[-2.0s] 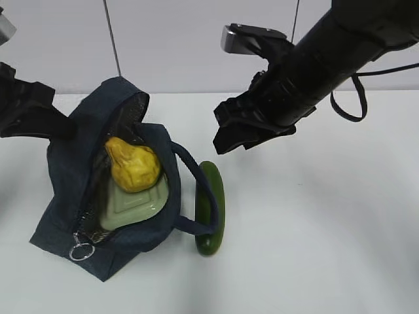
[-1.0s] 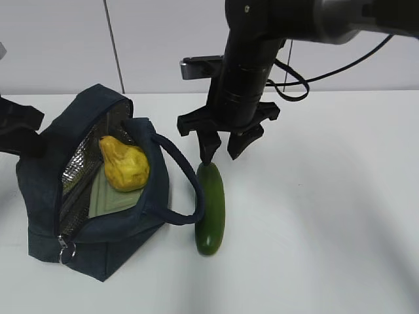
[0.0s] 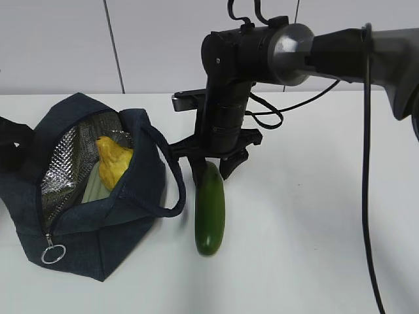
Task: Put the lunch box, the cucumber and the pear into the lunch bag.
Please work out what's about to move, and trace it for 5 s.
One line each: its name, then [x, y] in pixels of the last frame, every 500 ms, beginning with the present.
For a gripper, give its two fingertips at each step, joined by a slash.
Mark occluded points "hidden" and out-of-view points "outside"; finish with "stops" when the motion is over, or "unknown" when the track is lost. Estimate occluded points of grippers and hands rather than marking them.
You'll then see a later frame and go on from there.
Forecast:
green cucumber: [210, 208] [215, 208] [225, 207] [233, 210] [241, 203] [238, 164] [189, 115] [105, 118] [68, 154] [77, 151] [80, 172]
robot's left gripper: [18, 165]/[19, 166] [18, 166]/[19, 166] [18, 166]/[19, 166] [19, 167]/[20, 167] [19, 167]/[20, 167] [23, 167]/[24, 167] [40, 164]/[41, 164] [33, 146]/[34, 146] stops
robot's right gripper: [197, 182]/[221, 176] [200, 188]/[227, 180] [209, 189]/[232, 181] [212, 198]/[235, 188] [216, 205]/[237, 195] [215, 153]/[238, 144] [167, 94]/[194, 93] [76, 81]/[106, 91] [41, 115]/[74, 119] [52, 103]/[84, 105] [52, 106]/[87, 105]

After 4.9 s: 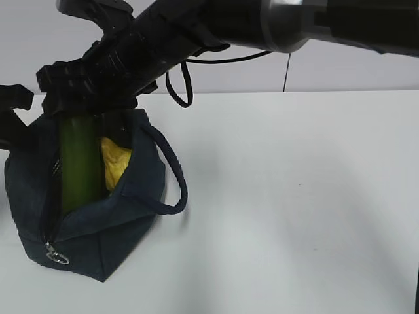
dark blue lunch bag: [86, 188] [86, 187] [86, 186] [86, 186] [88, 185] [102, 178] [164, 172] [184, 173] [187, 174] [192, 176] [192, 176]
green cucumber: [80, 165] [83, 200] [83, 200] [83, 200] [87, 197] [109, 191] [171, 190] [194, 181] [198, 186] [202, 190] [202, 190]
yellow pear: [118, 165] [117, 163] [117, 163] [117, 163] [118, 164] [124, 159] [163, 164] [181, 163] [188, 161] [197, 158] [197, 158]
pale green lunch box: hidden hidden hidden hidden hidden [119, 187] [177, 177] [191, 175] hidden hidden hidden
robot's left gripper: [32, 144]/[33, 144] [32, 145]/[33, 145] [32, 145]/[33, 145] [32, 145]/[33, 144] [32, 144]/[33, 144] [46, 141]/[47, 141] [120, 135]/[121, 135] [148, 150]/[149, 149] [143, 147]/[150, 145] [114, 125]/[134, 124] [106, 125]/[126, 125]
robot's right gripper: [52, 106]/[87, 105] [76, 104]/[109, 100] [127, 111]/[141, 107] [128, 131]/[154, 124] [133, 156]/[147, 152] [164, 135]/[165, 135] [218, 117]/[219, 117] [232, 113]/[232, 112] [216, 121]/[227, 115] [211, 98]/[236, 86] [212, 78]/[238, 66]

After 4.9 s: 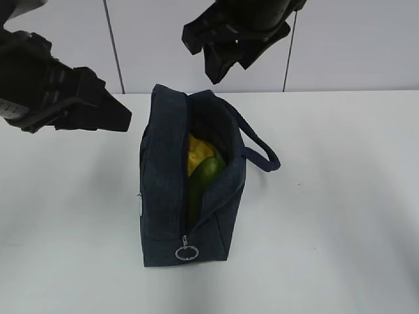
robot's left gripper: [107, 122]/[127, 122] [102, 141]/[123, 141] [102, 150]/[123, 151] [102, 147]/[121, 149] [117, 153]/[133, 157] [125, 164]/[140, 171] [129, 175]/[143, 185] [151, 187]/[164, 202] [151, 177]/[164, 192] [140, 157]/[158, 169] [142, 169]/[161, 178]
robot's right gripper: [214, 77]/[240, 65] [228, 134]/[253, 120] [248, 157]/[273, 141] [265, 192]/[287, 178] [274, 210]/[292, 199] [267, 193]/[285, 183] [275, 223]/[292, 211] [259, 245]/[272, 229] [257, 243]/[270, 227] [252, 241]/[265, 224] [251, 239]/[263, 222]

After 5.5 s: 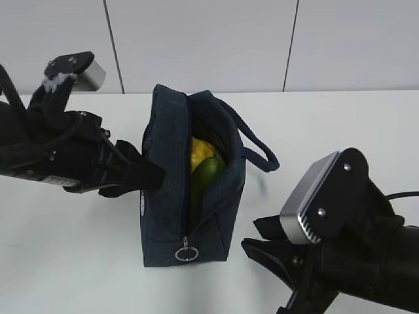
robot's left gripper: [151, 176]/[165, 179] [158, 184]/[166, 185] [164, 183]/[164, 183] [160, 172]/[161, 172] [157, 175]/[157, 175] stops
robot's right gripper: [246, 247]/[258, 229] [245, 249]/[257, 231] [245, 254]/[257, 236] [227, 266]/[237, 245] [201, 302]/[210, 278] [201, 289]/[213, 262] [195, 277]/[207, 253] [188, 268]/[200, 246] [186, 273]/[198, 250] [184, 269]/[196, 247] [177, 276]/[188, 253]

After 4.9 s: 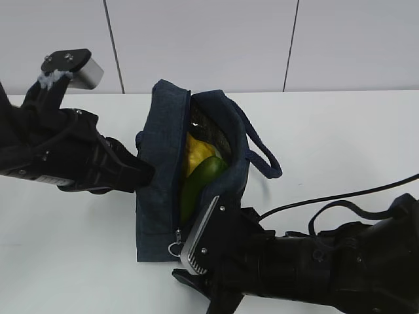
robot's left gripper: [154, 176]/[154, 176] [154, 175]/[154, 175] [154, 175]/[154, 175] [154, 175]/[154, 175] [154, 175]/[154, 175] [153, 173]/[153, 173] [154, 178]/[155, 178] [155, 179]/[155, 179] [156, 183]/[156, 183] stops
robot's right gripper: [178, 274]/[189, 251] [180, 270]/[189, 251] [178, 262]/[186, 248] [182, 257]/[183, 256] [181, 258]/[181, 258] [173, 256]/[173, 256] [178, 242]/[178, 242] [175, 215]/[175, 215] [176, 195]/[176, 195] [184, 175]/[184, 175] [194, 163]/[194, 163]

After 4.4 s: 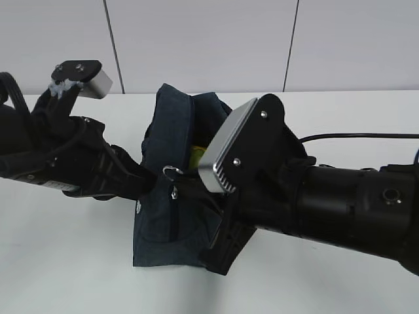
dark blue lunch bag: [187, 177] [187, 177] [187, 178] [187, 179] [185, 177] [184, 176] [184, 176] [185, 177] [184, 181] [184, 183] [183, 184]
robot's left gripper: [156, 185]/[156, 185] [156, 183]/[156, 183] [156, 184]/[157, 184] [154, 192]/[172, 199] [153, 198]/[164, 203] [158, 212]/[167, 216] [162, 214]/[163, 214] [162, 217]/[163, 218] [158, 227]/[159, 227] [158, 230]/[158, 231] [156, 233]/[157, 233]
robot's right gripper: [182, 178]/[182, 178] [193, 164]/[193, 164] [189, 176]/[189, 176] [186, 180]/[186, 180] [181, 175]/[181, 175] [175, 173]/[175, 173] [175, 173]/[175, 173] [182, 159]/[182, 159] [200, 137]/[200, 137] [202, 132]/[202, 132] [191, 139]/[191, 139]

